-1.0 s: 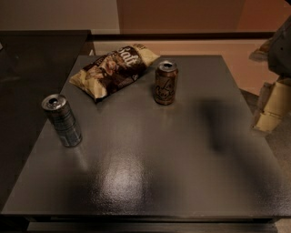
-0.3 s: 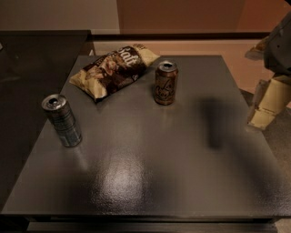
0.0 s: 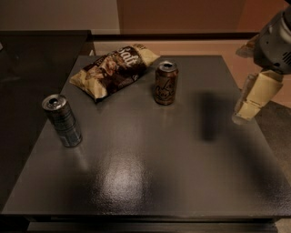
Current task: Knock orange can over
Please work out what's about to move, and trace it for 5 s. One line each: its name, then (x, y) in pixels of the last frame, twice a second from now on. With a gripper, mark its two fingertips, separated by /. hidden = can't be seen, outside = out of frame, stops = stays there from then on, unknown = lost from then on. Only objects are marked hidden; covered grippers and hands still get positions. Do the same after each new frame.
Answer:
robot gripper: (237, 120)/(238, 52) (219, 113)/(226, 53) (199, 106)/(210, 51) (183, 100)/(195, 51) (174, 96)/(184, 53) (172, 96)/(180, 55) (171, 96)/(176, 56) (168, 97)/(171, 57) (165, 100)/(167, 60) (158, 96)/(162, 66) (156, 91)/(160, 73)

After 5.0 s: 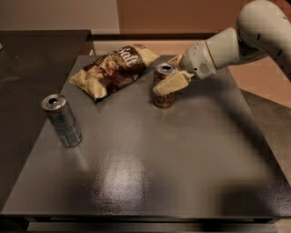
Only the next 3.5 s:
orange can: (164, 86) (171, 82) (181, 82) (192, 84) (196, 90) (198, 95) (194, 97) (189, 100)
robot gripper: (156, 91)/(160, 73) (162, 87)/(166, 69) (172, 89)/(175, 70) (182, 94)/(182, 74) (188, 101)/(186, 80) (190, 107)/(187, 85) (187, 110)/(183, 88) (183, 114)/(179, 91)

